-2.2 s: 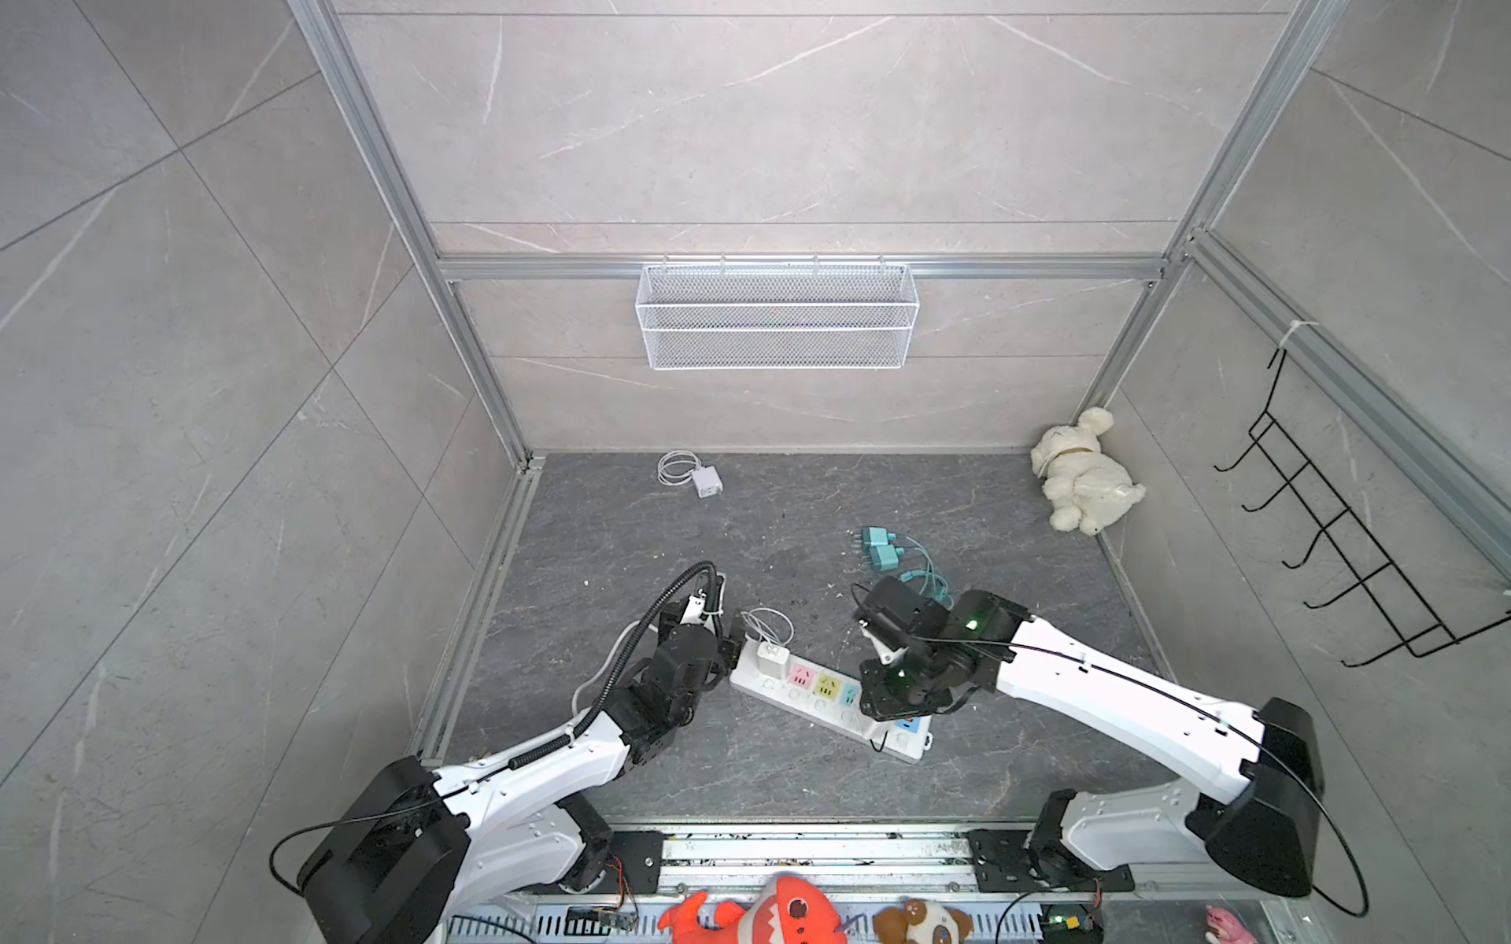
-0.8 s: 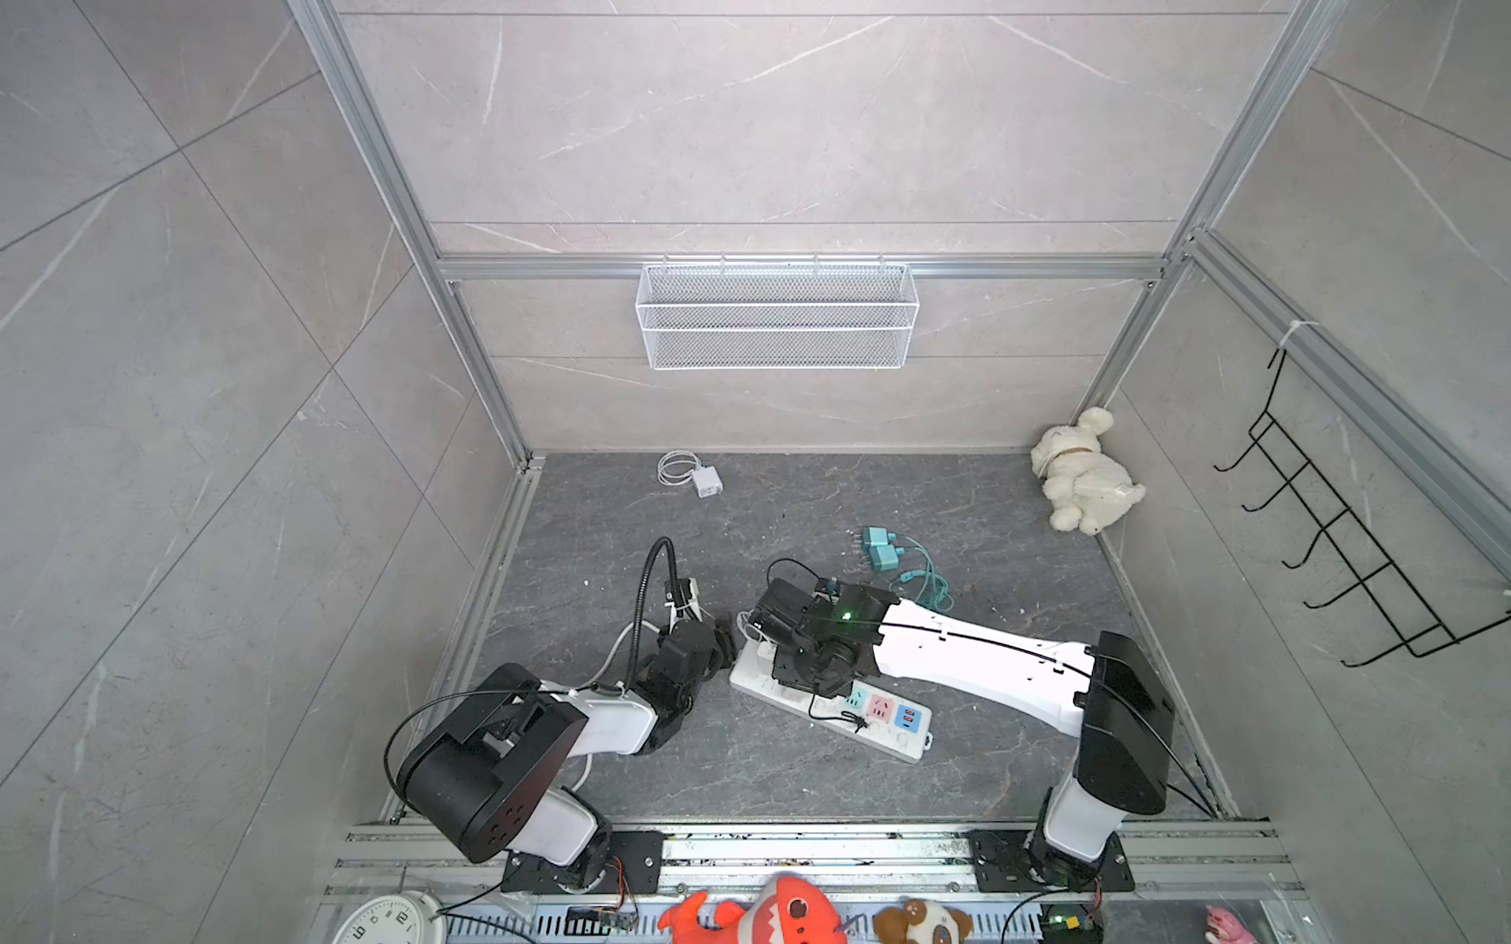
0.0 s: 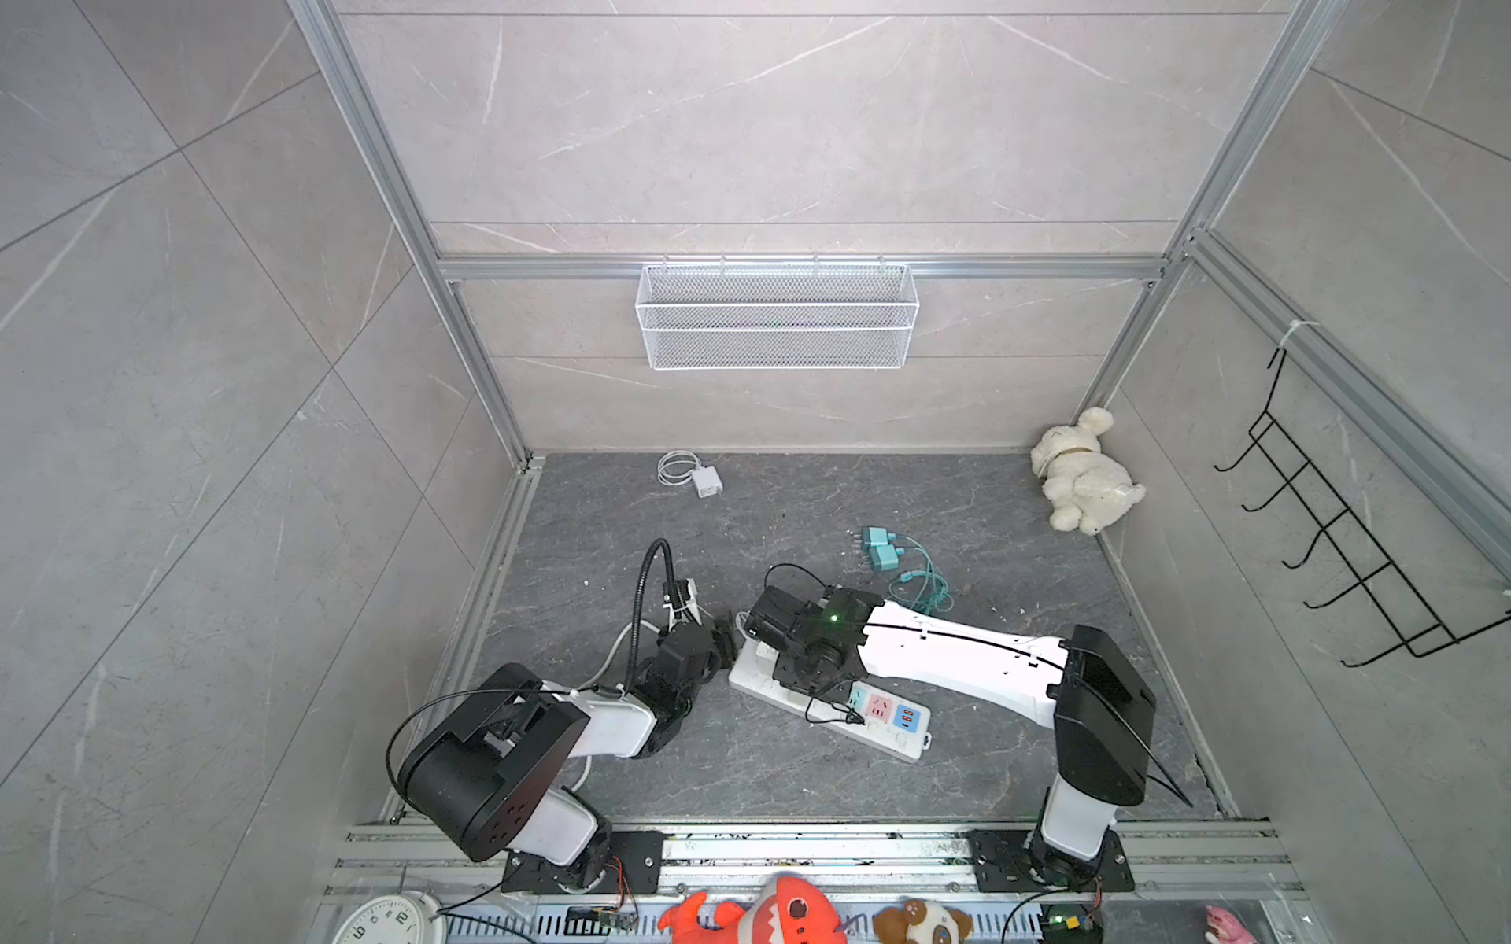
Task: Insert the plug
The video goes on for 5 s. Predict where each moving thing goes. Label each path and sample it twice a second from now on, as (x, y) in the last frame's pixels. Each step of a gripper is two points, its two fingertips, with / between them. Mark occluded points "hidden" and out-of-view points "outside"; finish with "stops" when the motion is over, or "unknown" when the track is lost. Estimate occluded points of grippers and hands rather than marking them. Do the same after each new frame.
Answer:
white power strip: (831, 701) (831, 701) (832, 700) (833, 699) (833, 699) (833, 699) (838, 696) (846, 690) (859, 681) (865, 672) (862, 668)
white plug with black cable: hidden hidden hidden hidden hidden hidden hidden (809, 683) (826, 675) (835, 668) (833, 664)
robot's left gripper: (695, 620)/(729, 615) (698, 620)/(730, 616) (715, 630)/(744, 628) (725, 637)/(753, 637) (707, 630)/(736, 629) (698, 640)/(727, 639) (725, 636)/(750, 636) (749, 655)/(774, 658) (768, 665)/(793, 670) (735, 653)/(764, 656) (729, 649)/(759, 652)
robot's right gripper: (796, 675)/(817, 682) (794, 674)/(815, 682) (792, 671)/(813, 678) (790, 674)/(811, 678) (789, 679)/(810, 683) (787, 684)/(808, 687) (788, 683)/(810, 687) (804, 674)/(825, 678) (827, 666)/(847, 669) (826, 665)/(847, 667) (821, 650)/(854, 653)

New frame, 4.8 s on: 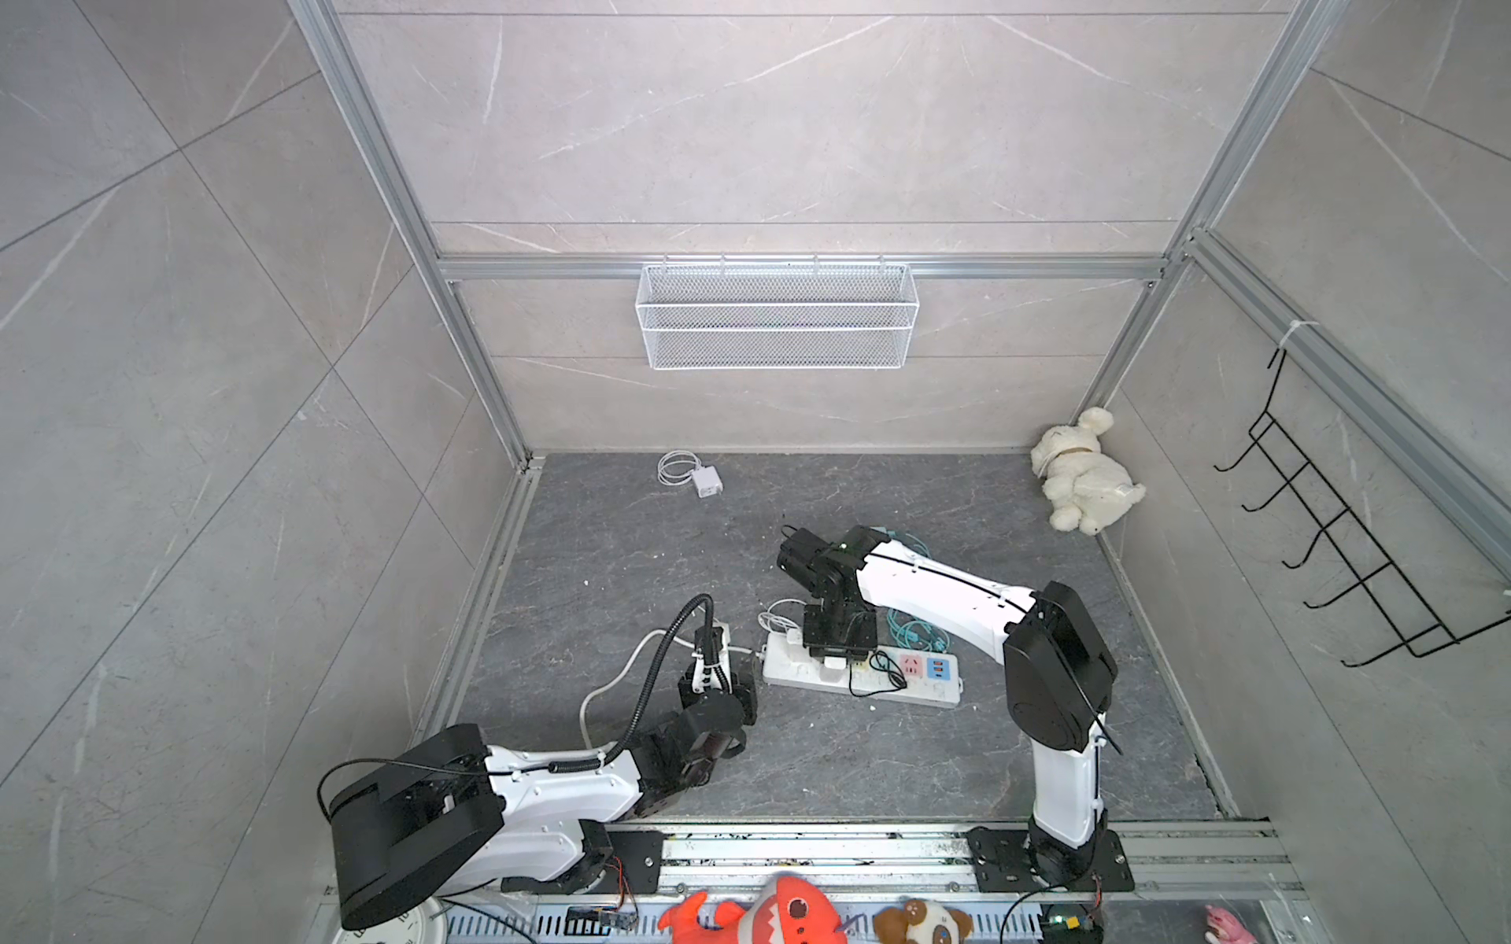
robot's left gripper: (724, 652)/(754, 656) (739, 641)/(769, 646) (749, 632)/(780, 637) (752, 630)/(782, 636) (758, 626)/(787, 632) (758, 627)/(787, 633) (763, 626)/(792, 633) (766, 620)/(795, 627) (763, 619)/(792, 626) stops
robot's right gripper: (823, 658)/(847, 660) (819, 645)/(854, 648) (817, 650)/(851, 653) (827, 649)/(858, 651) (829, 652)/(848, 652) (826, 649)/(842, 649) (823, 648)/(847, 648) (813, 647)/(846, 647) (810, 634)/(843, 634) stops

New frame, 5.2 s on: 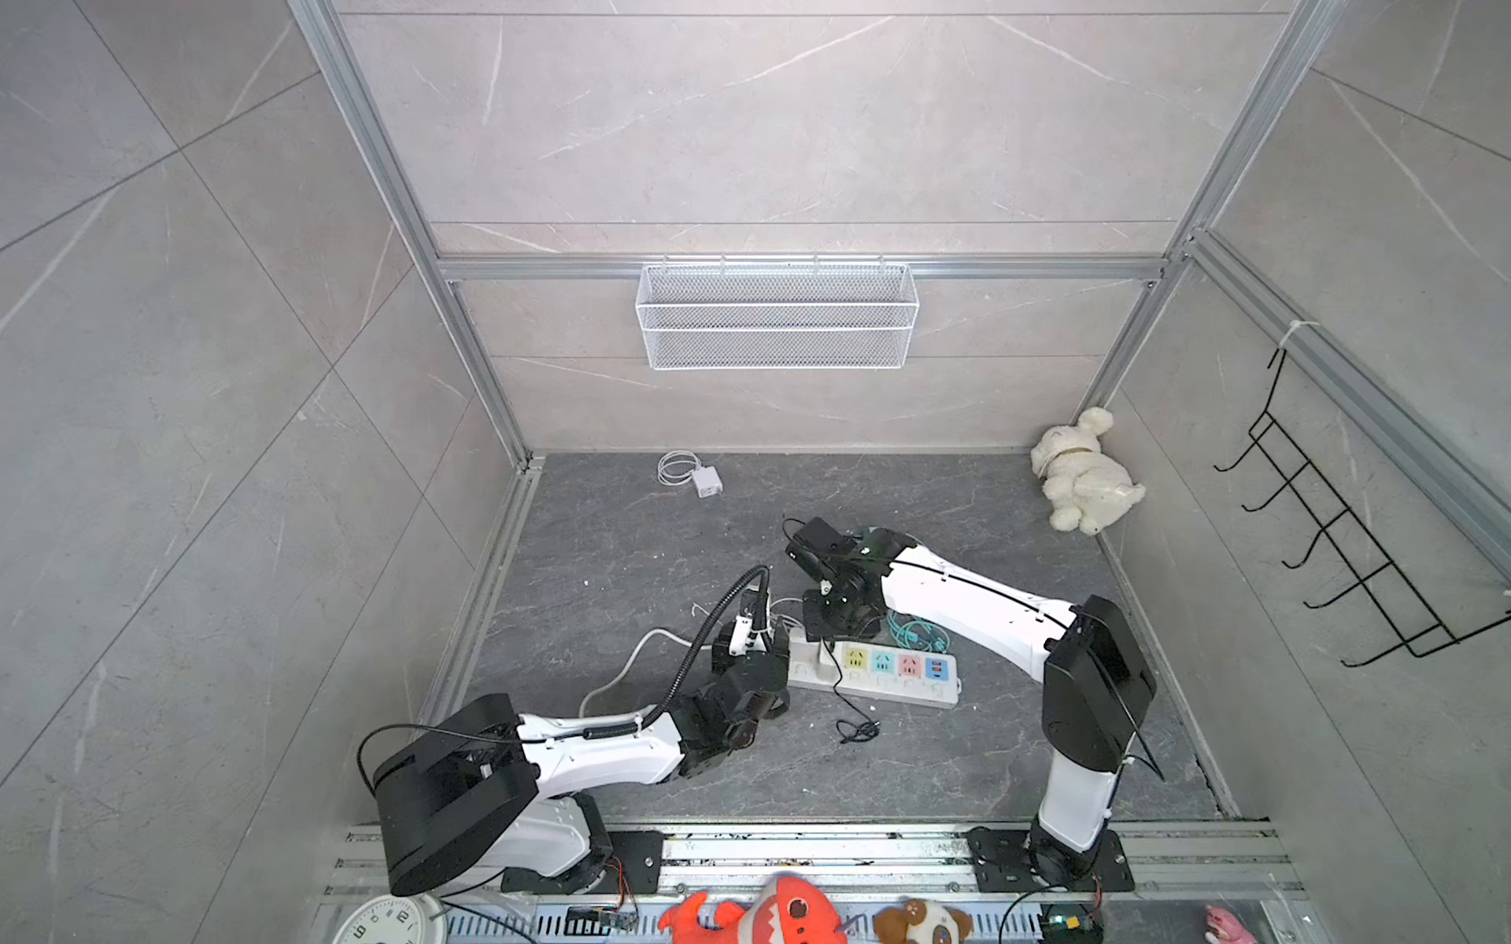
robot's left gripper: (749, 615)/(780, 620) (738, 613)/(770, 618) (730, 618)/(762, 623) (679, 572)/(718, 570) (660, 477)/(696, 471) (676, 473)/(707, 464) (690, 494)/(718, 482) (696, 494)/(723, 480) (700, 491)/(723, 477) (701, 490)/(722, 478) (694, 501)/(716, 492)
robot's right gripper: (813, 633)/(844, 632) (813, 636)/(844, 636) (812, 624)/(847, 624) (839, 573)/(876, 574) (913, 589)/(948, 596) (920, 594)/(955, 602) (902, 586)/(934, 595) (893, 585)/(923, 593) (888, 585)/(918, 593) (872, 540)/(900, 549) (801, 497)/(828, 503)

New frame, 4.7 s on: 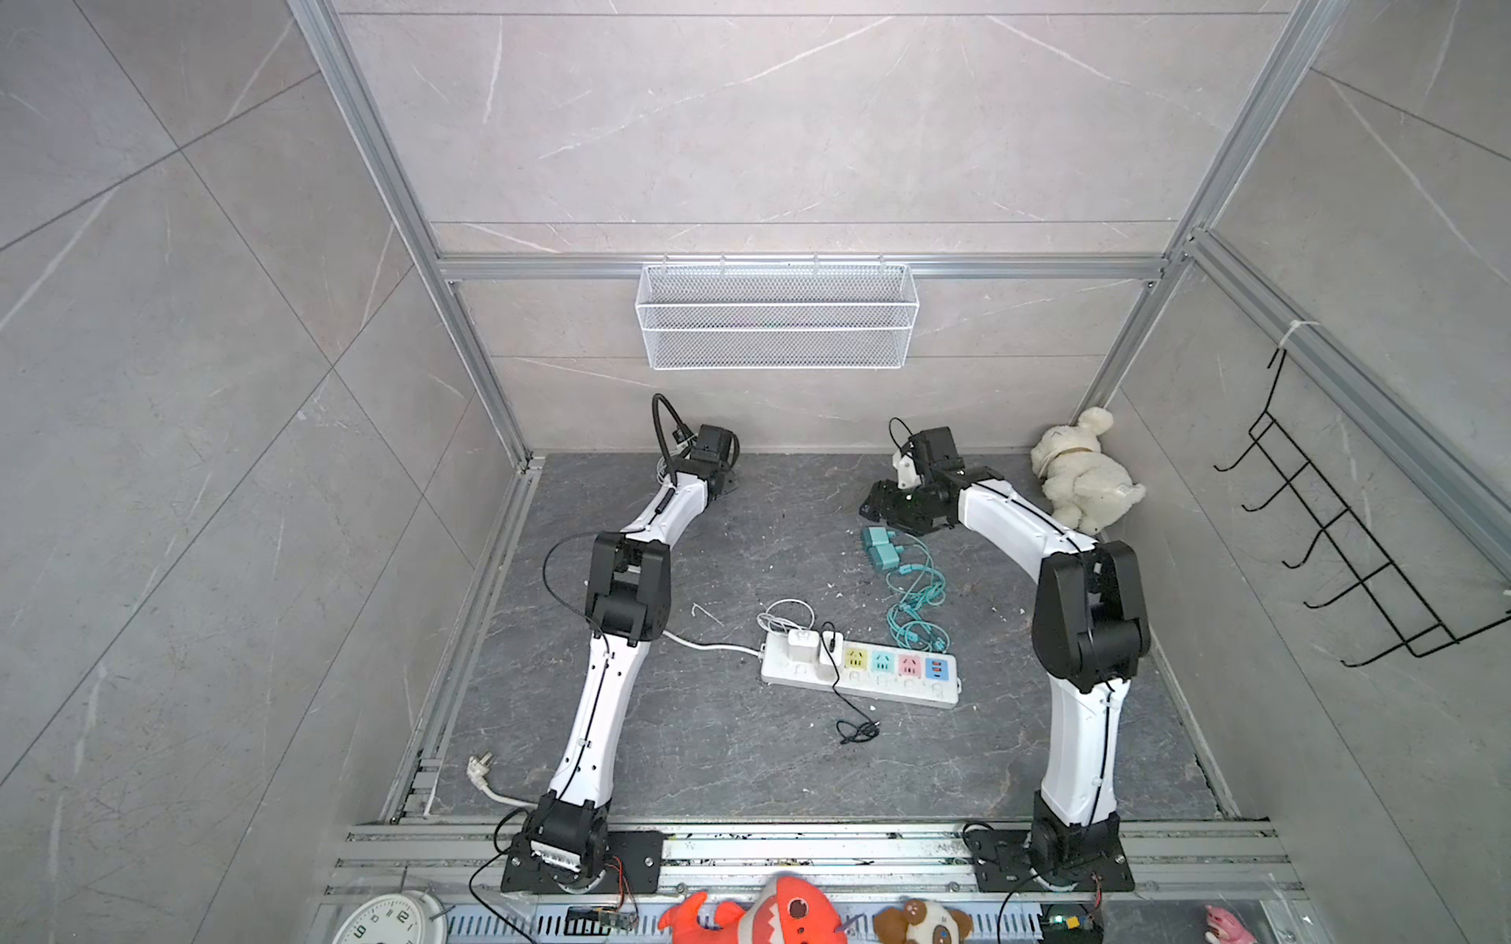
white plug with coiled white cable: hidden hidden hidden (717, 529) (820, 532) (867, 546) (867, 566) (869, 590) (877, 617) (878, 630) (873, 632)
robot's left gripper: (700, 491)/(721, 480) (680, 518)/(704, 511) (635, 548)/(663, 541) (706, 552)/(736, 556) (818, 553)/(844, 567) (854, 547)/(874, 569) (848, 568)/(866, 594) (865, 600)/(882, 631) (874, 622)/(889, 656) stops
robot's right gripper: (860, 511)/(887, 520) (759, 504)/(785, 505) (764, 584)/(786, 583) (856, 592)/(883, 590) (919, 563)/(950, 569) (896, 487)/(922, 497) (888, 530)/(909, 537) (909, 615)/(928, 619) (894, 645)/(913, 645) (889, 645)/(913, 642) (876, 640)/(895, 636)

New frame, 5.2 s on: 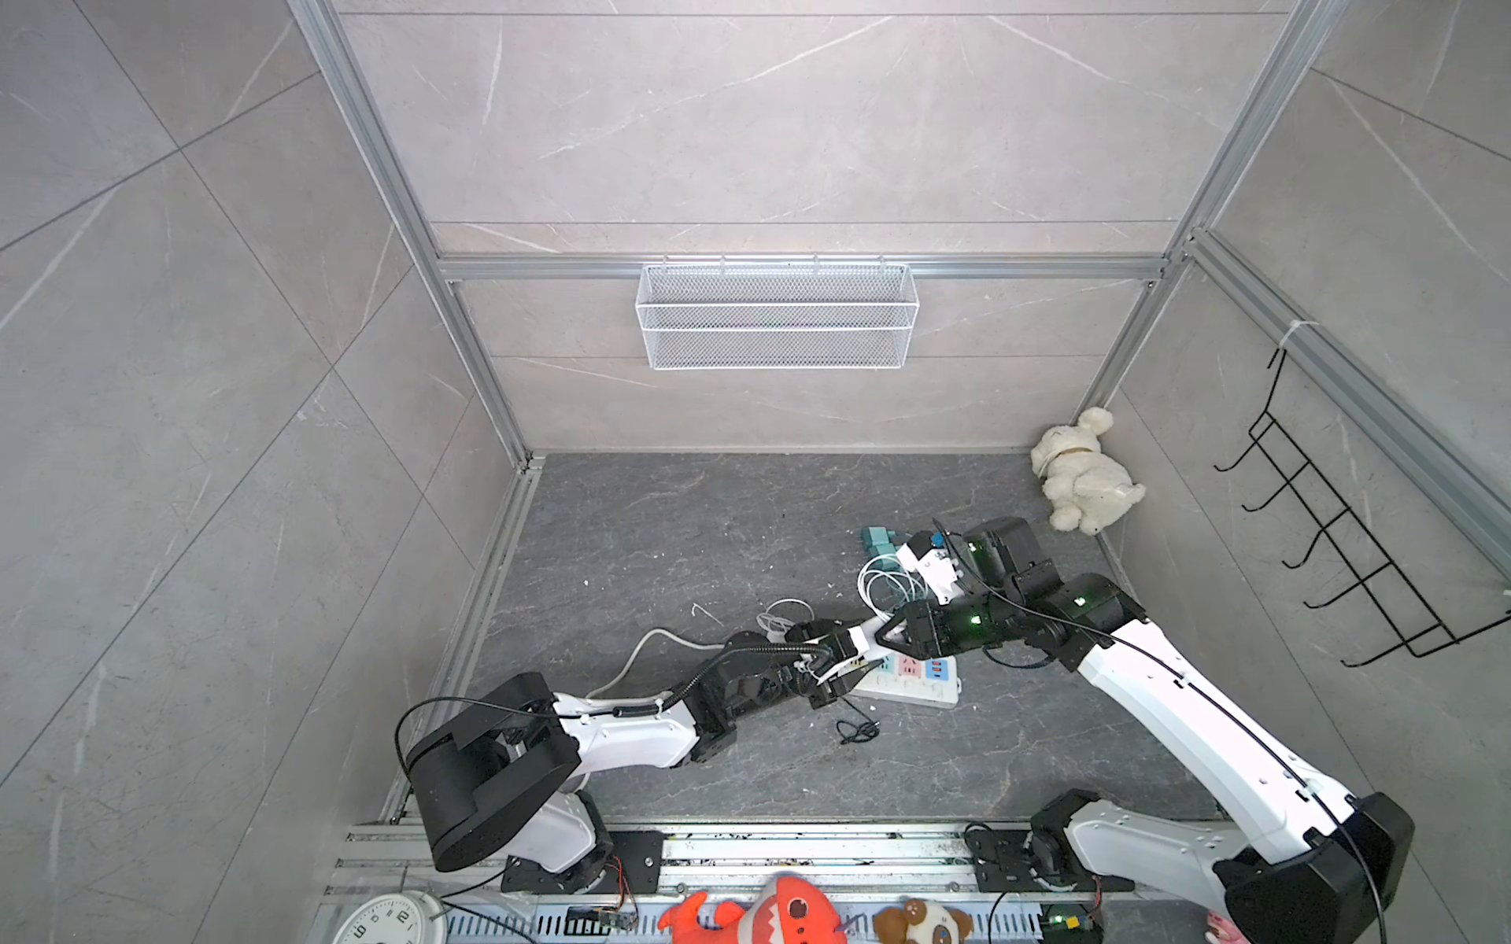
white plug with coiled white cable: (871, 632) (873, 629) (883, 611) (917, 603) (951, 604) hidden hidden hidden hidden hidden hidden
robot's left gripper: (867, 627)/(882, 662) (873, 621)/(888, 655) (857, 608)/(879, 655) (790, 583)/(823, 623) (775, 567)/(809, 595) (711, 605)/(747, 621) (694, 610)/(731, 619) (707, 600)/(744, 609) stops
robot's right gripper: (876, 639)/(894, 636) (873, 638)/(886, 634) (877, 628)/(891, 625) (916, 594)/(933, 592) (951, 626)/(970, 625) (911, 673)/(930, 671) (831, 596)/(850, 595) (878, 602)/(897, 603) (881, 650)/(900, 652) (855, 656)/(873, 659) (847, 643)/(866, 647)

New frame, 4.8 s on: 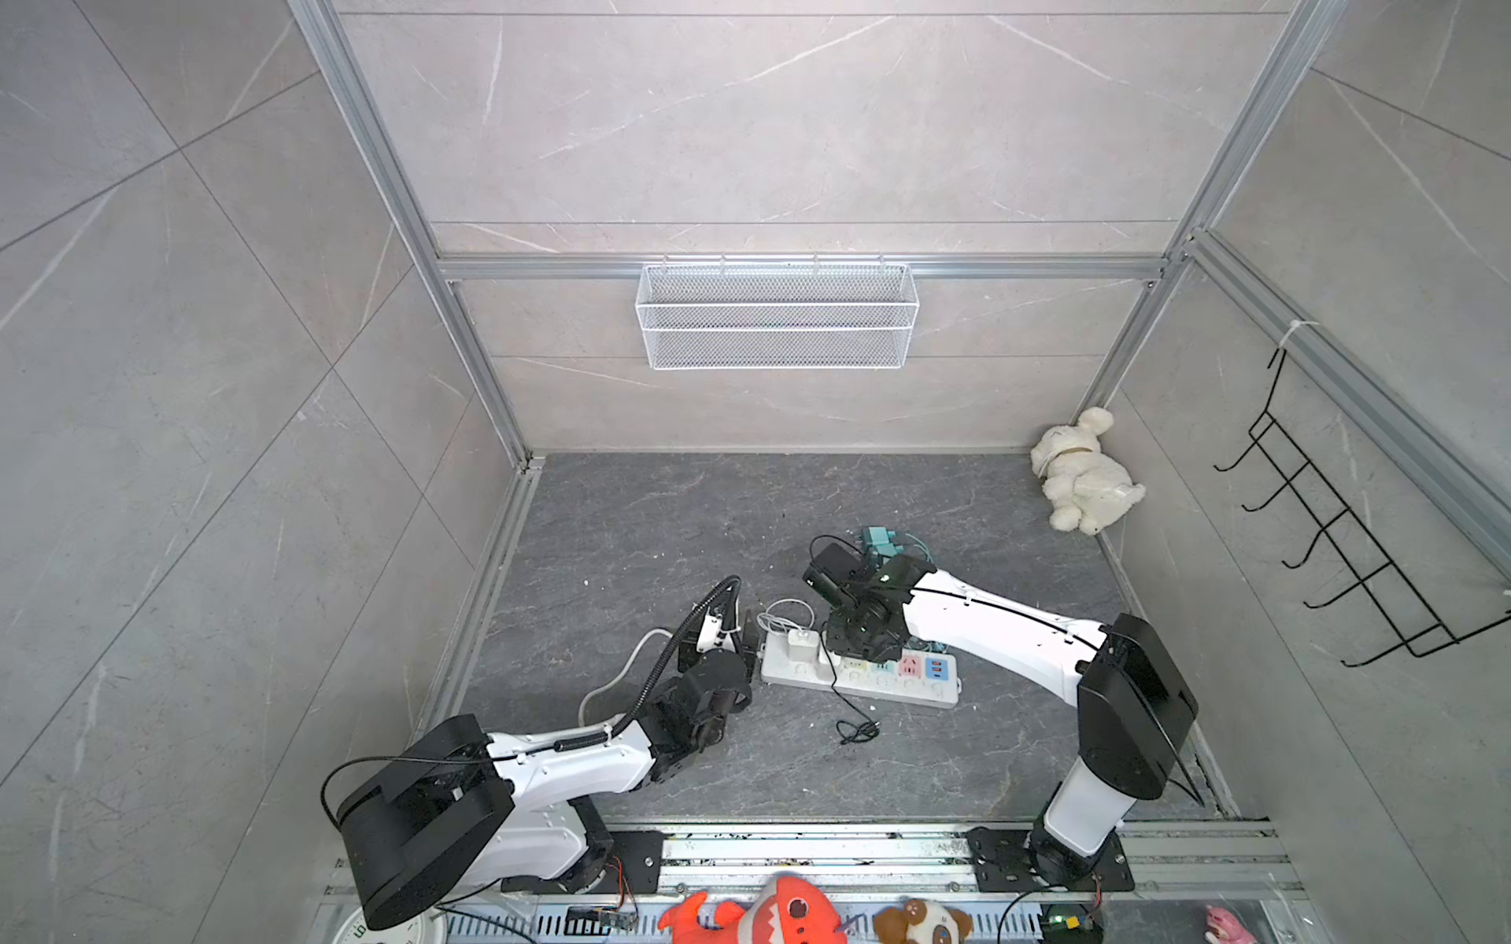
robot's left gripper: (709, 606)/(747, 613) (709, 604)/(746, 610) (709, 603)/(746, 608) (710, 602)/(747, 607) (711, 603)/(747, 608) (707, 598)/(744, 604) (709, 599)/(745, 605) (725, 566)/(767, 574) (787, 493)/(829, 505) (841, 489)/(879, 504) (862, 530)/(891, 550)
robot's right gripper: (846, 644)/(865, 647) (848, 641)/(866, 645) (849, 645)/(867, 648) (850, 647)/(868, 650) (850, 650)/(868, 652) (848, 651)/(869, 654) (846, 650)/(882, 654) (872, 632)/(912, 639) (939, 634)/(975, 650) (924, 672)/(954, 690) (916, 669)/(946, 688)

